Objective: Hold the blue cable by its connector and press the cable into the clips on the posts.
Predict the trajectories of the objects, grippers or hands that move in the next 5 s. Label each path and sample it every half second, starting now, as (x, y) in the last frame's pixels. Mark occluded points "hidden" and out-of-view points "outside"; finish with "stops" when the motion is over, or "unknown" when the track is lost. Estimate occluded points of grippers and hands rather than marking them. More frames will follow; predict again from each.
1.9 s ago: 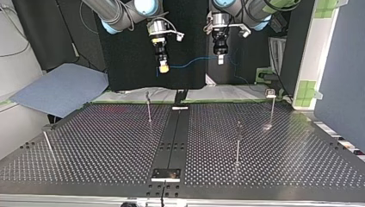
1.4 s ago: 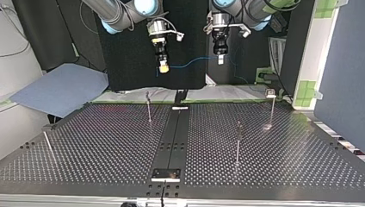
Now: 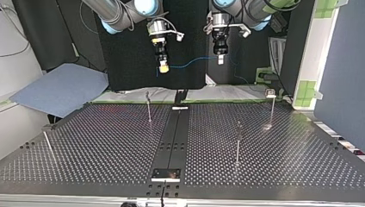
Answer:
blue cable: (209, 59) (209, 59) (209, 59) (209, 59) (209, 59) (209, 59) (210, 59) (209, 59) (208, 58) (210, 61) (213, 67)
robot's left gripper: (221, 63) (221, 63) (221, 63) (221, 63) (221, 63) (221, 63) (225, 60) (225, 60) (225, 60) (229, 61) (232, 70)
robot's right gripper: (164, 68) (164, 68) (164, 68) (164, 68) (164, 68) (165, 68) (164, 68) (162, 68) (162, 64) (163, 69) (165, 79)

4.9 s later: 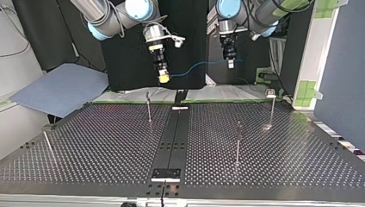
blue cable: (212, 64) (215, 74) (219, 81) (223, 88) (225, 96) (226, 102) (224, 103) (223, 104) (223, 106) (225, 111) (227, 116)
robot's left gripper: (231, 67) (237, 82) (242, 84) (245, 95) (249, 103) (261, 112) (265, 109) (255, 107) (253, 112) (253, 118) (254, 124)
robot's right gripper: (165, 77) (167, 84) (175, 93) (179, 97) (180, 105) (180, 107) (179, 107) (178, 110) (176, 114) (181, 116) (180, 121)

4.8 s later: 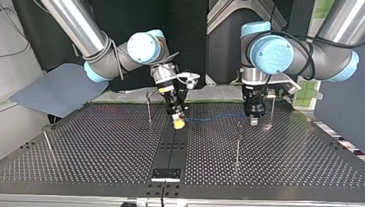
blue cable: (226, 114) (228, 117) (229, 120) (228, 122) (226, 128) (224, 129) (220, 132) (220, 132) (220, 133) (220, 132) (220, 129)
robot's left gripper: (254, 124) (257, 126) (258, 131) (258, 138) (259, 142) (262, 145) (261, 147) (261, 146) (262, 146) (264, 141) (263, 136)
robot's right gripper: (180, 121) (183, 122) (183, 125) (181, 128) (177, 130) (172, 134) (164, 140) stops

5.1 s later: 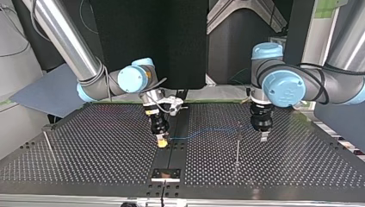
robot's left gripper: (261, 135) (247, 125) (253, 127) (251, 121) (250, 120) (248, 122) (243, 121) (240, 123) (230, 123) (230, 125) (228, 135)

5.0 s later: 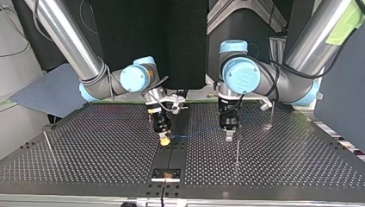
blue cable: (222, 129) (222, 130) (222, 132) (222, 132) (222, 132) (222, 132) (222, 131) (222, 130) (221, 128) (219, 123) (215, 118)
robot's left gripper: (228, 135) (223, 140) (223, 143) (223, 143) (223, 142) (223, 141) (224, 140) (224, 139) (218, 138) (208, 129) (202, 118)
robot's right gripper: (167, 138) (167, 138) (167, 137) (168, 137) (168, 137) (168, 137) (168, 136) (168, 136) (166, 134) (163, 122) (154, 110)

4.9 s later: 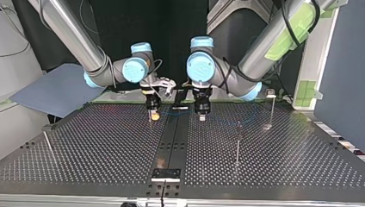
blue cable: (216, 119) (212, 114) (210, 113) (209, 112) (209, 112) (208, 112) (208, 113) (207, 114) (207, 114) (208, 111) (207, 114)
robot's left gripper: (202, 119) (196, 111) (190, 105) (181, 97) (174, 90) (172, 89) (168, 86) (169, 83) (171, 83) (173, 77) (166, 79)
robot's right gripper: (156, 112) (146, 101) (138, 93) (131, 93) (133, 92) stops

